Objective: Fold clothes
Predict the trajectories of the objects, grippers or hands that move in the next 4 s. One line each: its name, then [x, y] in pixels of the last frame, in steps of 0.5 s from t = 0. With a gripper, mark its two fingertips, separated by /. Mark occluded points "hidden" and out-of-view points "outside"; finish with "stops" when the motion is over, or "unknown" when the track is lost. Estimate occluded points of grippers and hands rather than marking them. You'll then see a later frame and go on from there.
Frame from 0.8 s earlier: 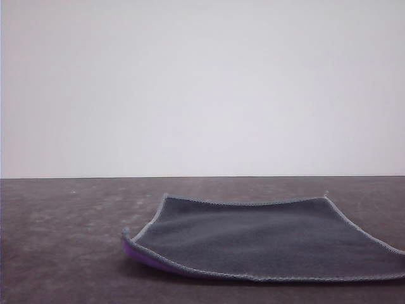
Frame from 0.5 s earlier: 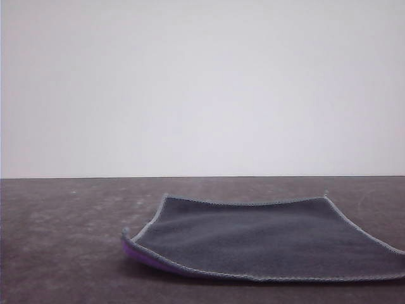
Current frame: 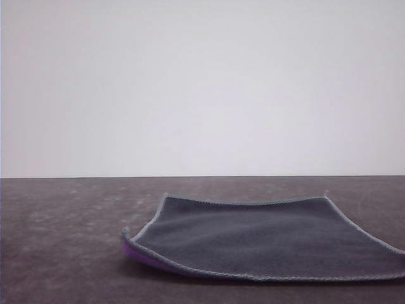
robot's left gripper: outside outside [40, 73]/[41, 73] [90, 111]/[91, 111] [92, 109]/[105, 101] [120, 131]/[131, 121] [149, 198]/[161, 188] [164, 208]/[177, 199] [170, 210]/[178, 204]
robot's right gripper: outside outside [387, 56]/[387, 56] [369, 93]/[370, 93] [345, 88]/[377, 101] [331, 119]/[361, 135] [312, 180]/[338, 200] [299, 188]/[324, 209] [296, 194]/[311, 207]

